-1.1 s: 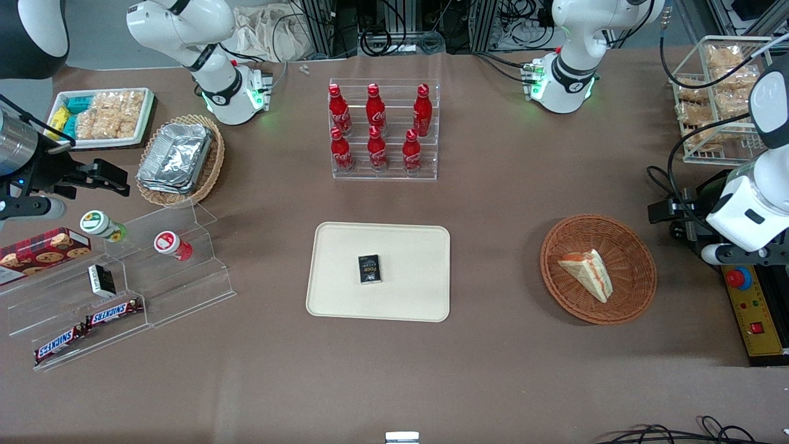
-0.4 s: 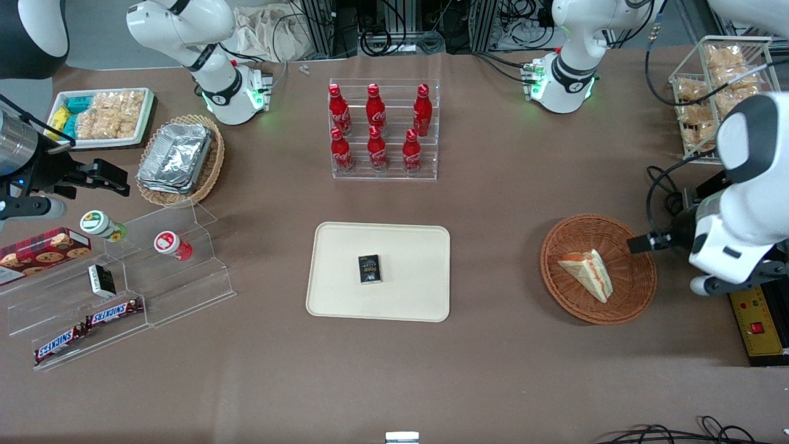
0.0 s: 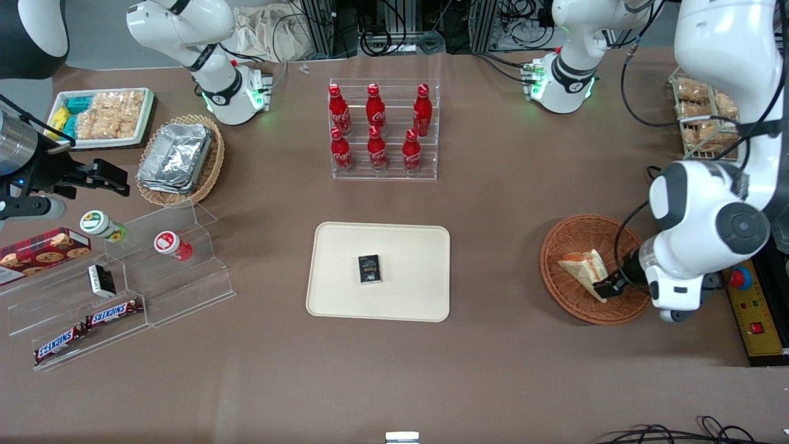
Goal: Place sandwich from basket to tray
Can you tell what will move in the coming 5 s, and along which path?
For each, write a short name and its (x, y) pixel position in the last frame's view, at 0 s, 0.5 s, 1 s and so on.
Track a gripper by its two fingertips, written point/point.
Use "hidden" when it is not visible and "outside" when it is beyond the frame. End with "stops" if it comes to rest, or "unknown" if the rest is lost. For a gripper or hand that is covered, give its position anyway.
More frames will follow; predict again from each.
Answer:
triangular sandwich: (589, 273) (589, 273) (589, 273) (591, 275) (613, 275) (556, 274) hidden hidden hidden (424, 270) (424, 270)
gripper: (603, 292)/(629, 268) (588, 291)/(610, 265) (580, 283)/(601, 258) (584, 281)/(595, 268) (612, 276)/(617, 270) (559, 267)/(566, 262) (450, 275)/(457, 274) (422, 263)/(429, 263) (416, 270)/(447, 269) (476, 281)/(515, 267) (601, 261)/(642, 242)

